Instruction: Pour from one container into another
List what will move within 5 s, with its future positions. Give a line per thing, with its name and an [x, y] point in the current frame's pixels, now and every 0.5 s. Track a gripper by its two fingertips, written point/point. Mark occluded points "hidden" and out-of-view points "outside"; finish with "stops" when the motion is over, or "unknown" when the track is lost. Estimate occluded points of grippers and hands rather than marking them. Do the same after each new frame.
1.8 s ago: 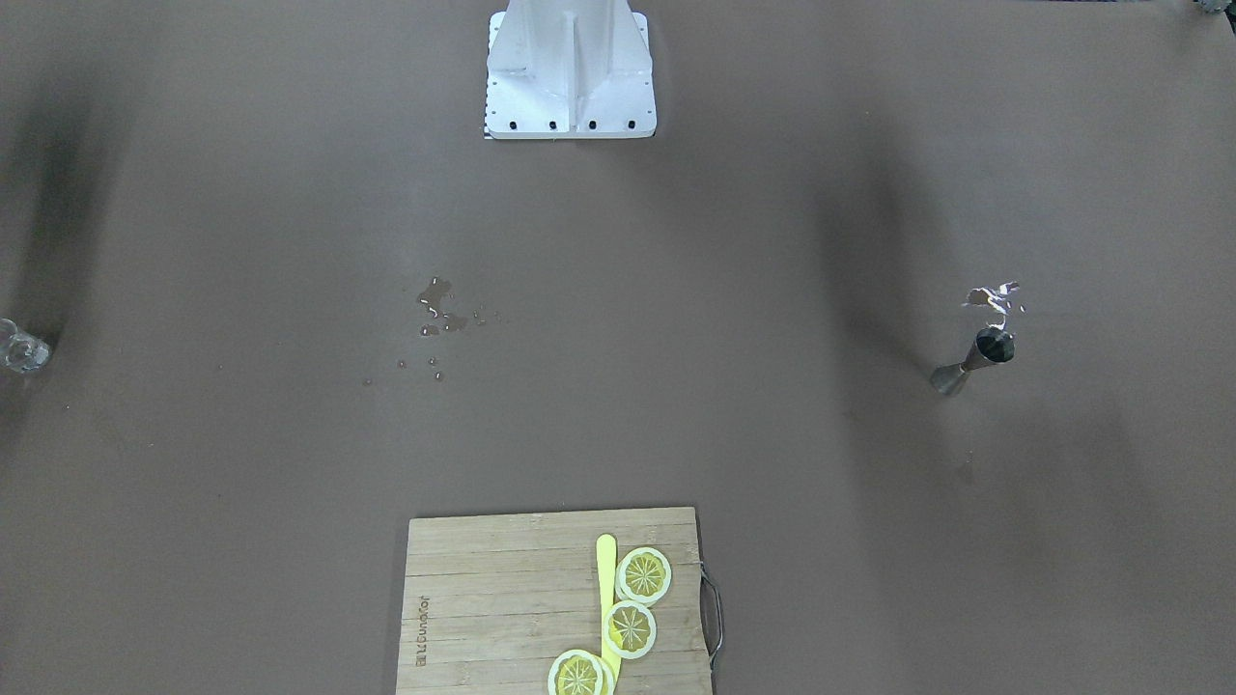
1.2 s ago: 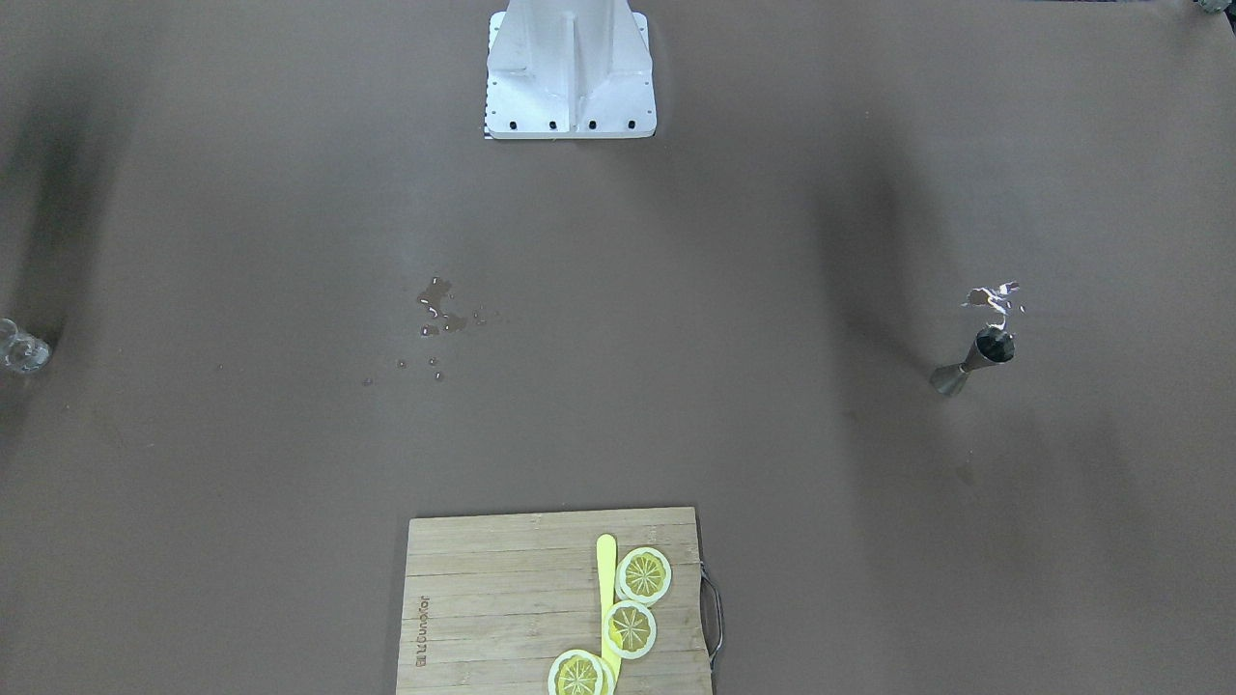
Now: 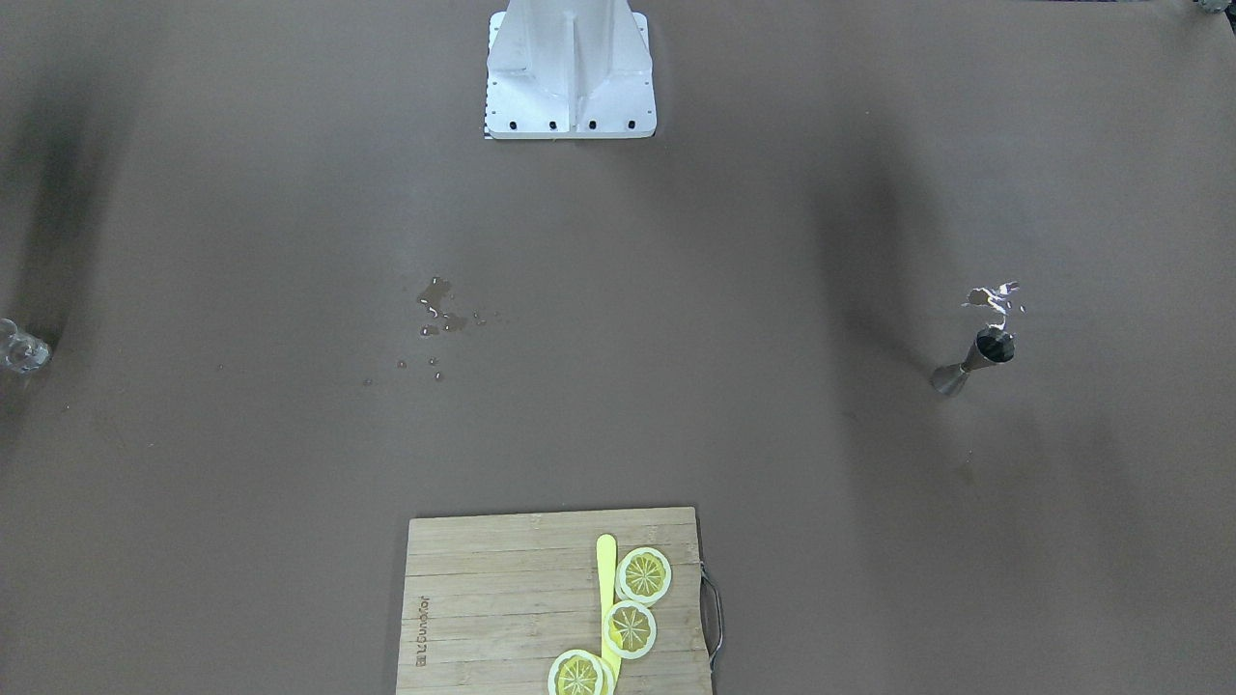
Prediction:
robot's left gripper: outside outside outside outside outside outside/[1229, 278] outside/[1174, 291] outside/[1161, 309] [1197, 298]/[1118, 312] [1128, 295]/[1053, 312] [1050, 296]/[982, 311]

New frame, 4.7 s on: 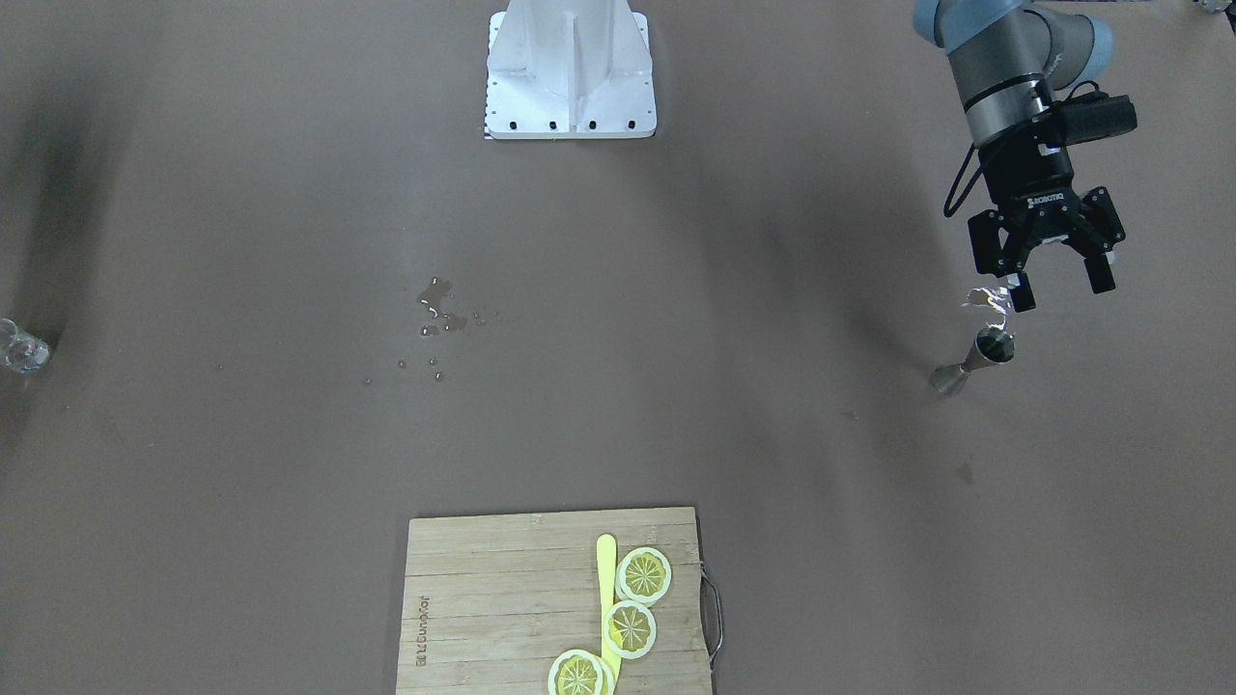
robot's left gripper: [1103, 292]/[1029, 310] [1032, 301]/[968, 316] [1025, 316]/[966, 331] [1016, 331]/[958, 348] [1017, 358]/[960, 379] [1013, 376]/[959, 397] [1007, 382]/[965, 398] [1006, 380]/[965, 395] [999, 383]/[966, 395] stops
robot's right gripper: outside outside outside outside outside outside outside outside [15, 310]/outside outside outside

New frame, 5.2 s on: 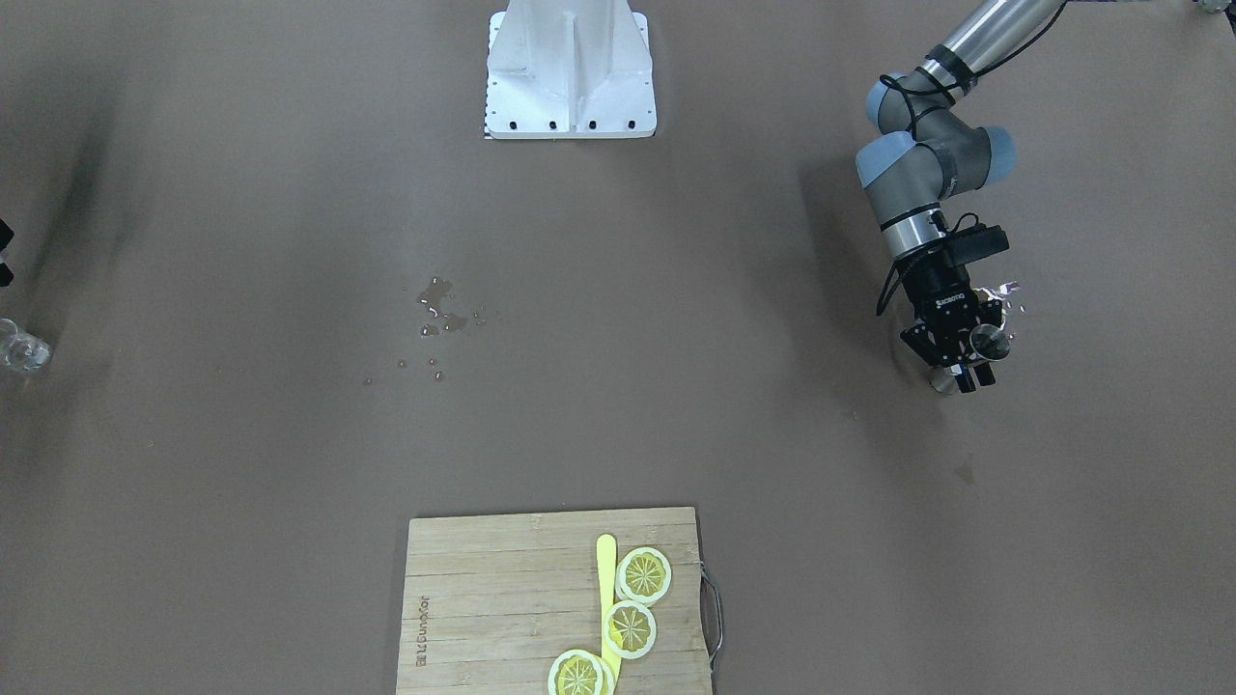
steel jigger: [970, 359] [961, 355] [952, 350] [943, 346] [902, 336] [860, 326] [790, 320] [719, 314] [648, 301] [601, 299] [555, 296]
robot's left gripper: [989, 384]/[970, 391] [982, 384]/[970, 389] [971, 378]/[958, 382] [954, 373]/[939, 376] [925, 367]/[909, 370] [871, 359]/[855, 360] [798, 357]/[782, 355] [722, 355]/[707, 351] [652, 341]/[638, 334] [604, 339]/[593, 331] [549, 335]/[540, 324]
robot's right gripper: [4, 284]/outside [30, 284]/outside [23, 282]/outside [12, 292]/outside [33, 305]/outside [44, 321]/outside [55, 335]/outside [50, 341]/outside [46, 347]/outside [49, 354]/outside [55, 356]/outside

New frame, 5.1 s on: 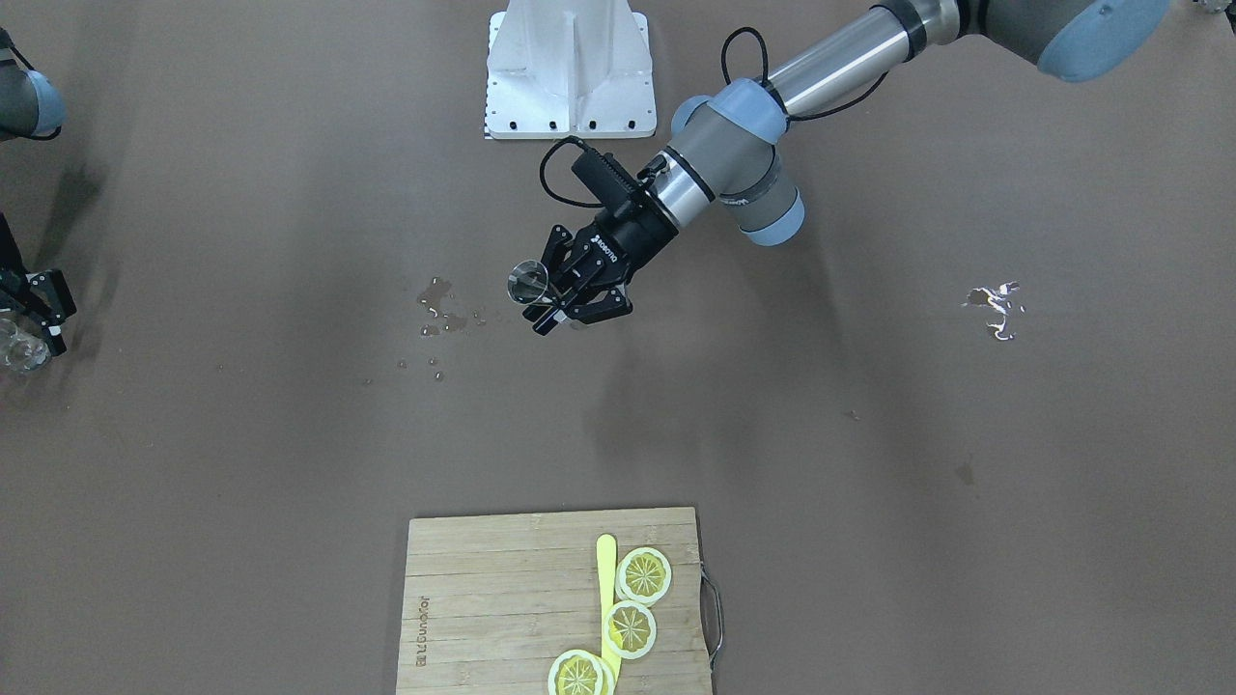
steel jigger: [545, 295] [513, 287] [501, 288] [491, 290] [485, 291] stops
small clear glass cup: [21, 347] [16, 347] [34, 343] [54, 339] [87, 339] [141, 345] [218, 330] [289, 309] [343, 281] [378, 261] [389, 253]
robot's left gripper: [539, 331]/[531, 320] [500, 320]/[494, 309] [479, 322]/[473, 310] [470, 325]/[465, 313] [469, 324]/[464, 312] [469, 324]/[465, 312] [468, 322]/[464, 310] [466, 317]/[462, 305] stops
robot's right gripper: [55, 356]/outside [43, 359]/outside [44, 359]/[2, 365] [73, 351]/[29, 362] [113, 352]/[67, 365] [178, 359]/[132, 378] [260, 355]/[219, 379] [326, 312]/[290, 341] [374, 283]/[342, 315] [404, 260]/[377, 295] [410, 250]/[385, 285]

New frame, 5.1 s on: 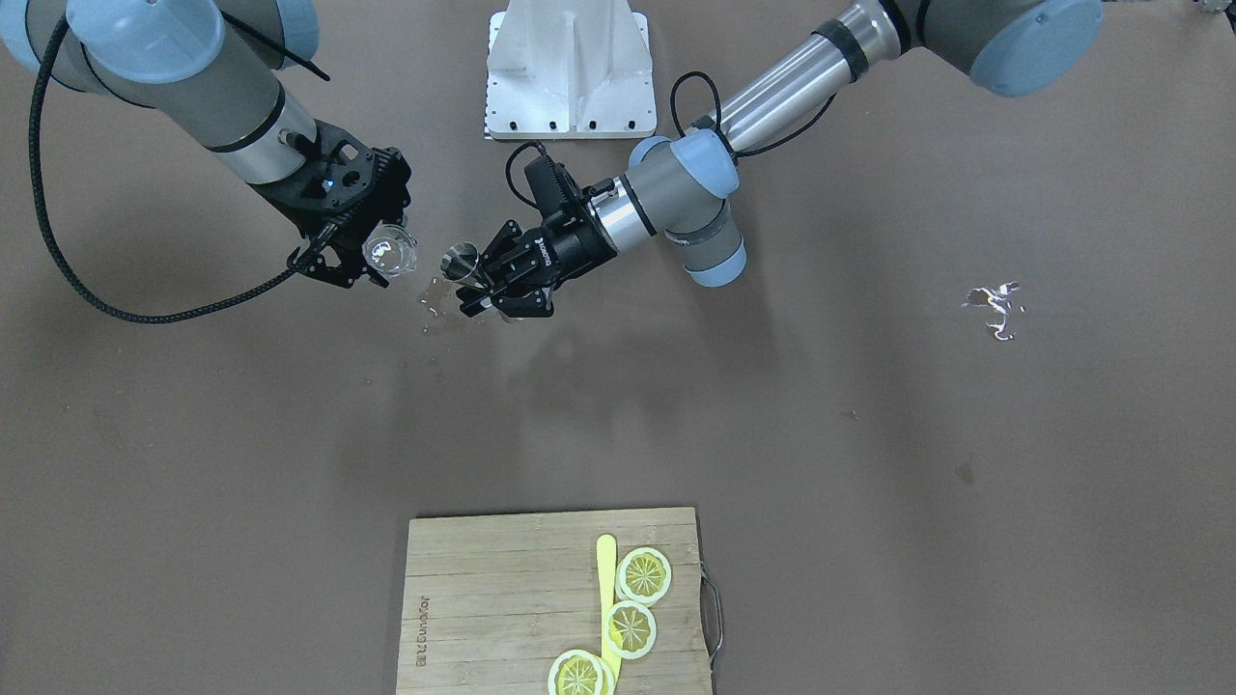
small clear glass cup: [390, 251] [403, 245] [416, 239] [425, 236] [430, 234] [435, 233] stops
robot's right gripper: [410, 249]/[386, 284] [417, 240]/[397, 276] [424, 233]/[408, 270] [424, 228]/[411, 265] [425, 227]/[413, 265] [433, 226]/[422, 265] [430, 219]/[419, 258] stops

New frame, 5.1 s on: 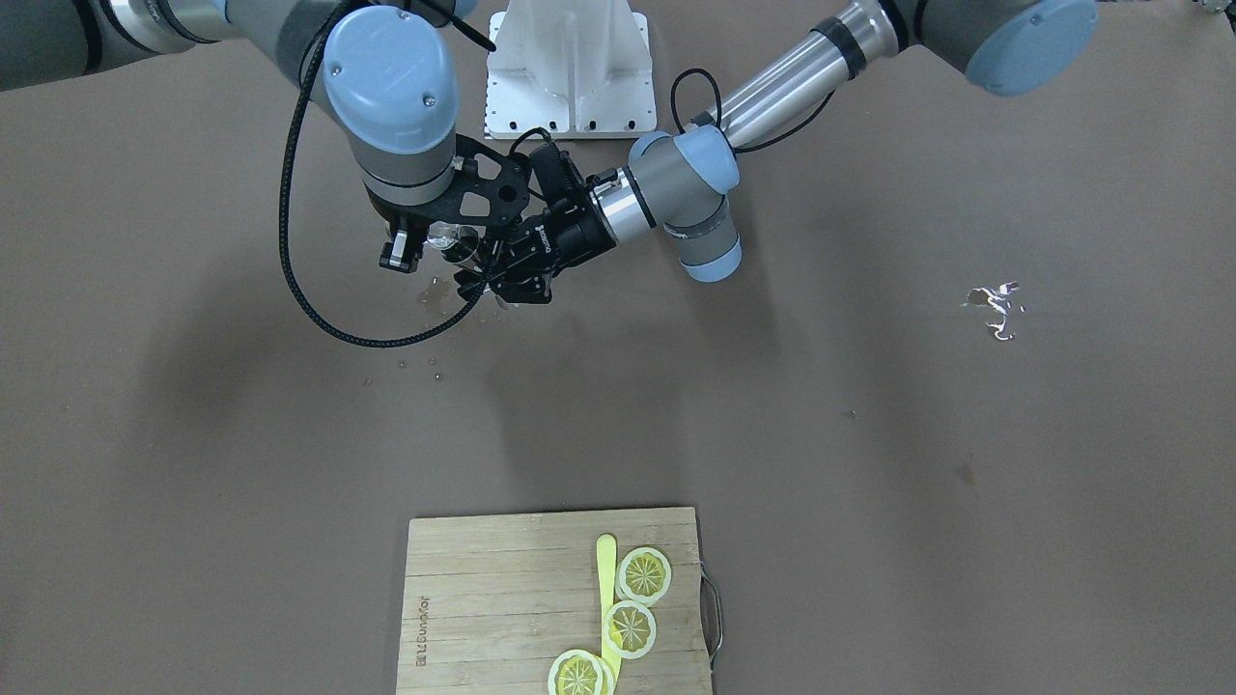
steel jigger: [481, 270] [480, 264] [478, 258] [477, 251] [507, 235] [544, 225] [598, 230] [671, 242] [750, 262] [831, 294] [890, 311]
small clear glass cup: [442, 237] [400, 243] [358, 249] [316, 255] [230, 282] [158, 314] [132, 349] [127, 356] [122, 361] stops
robot's left gripper: [462, 294]/[459, 283] [462, 293]/[459, 281] [462, 292]/[459, 280] [456, 281]/[453, 269] [480, 265]/[476, 252] [525, 258]/[520, 246] [572, 265]/[564, 252] [637, 272]/[627, 260] [727, 312]/[713, 302] [823, 349]/[806, 343] [887, 363]/[869, 360]
robot's right gripper: [426, 214]/[415, 253] [416, 209]/[405, 249] [400, 220]/[391, 259] [331, 246]/[310, 282] [254, 277]/[218, 308] [194, 319]/[154, 347] [168, 358]/[130, 384] [161, 363]/[124, 389] [159, 368]/[123, 393] [153, 367]/[118, 392] [146, 362]/[112, 387]

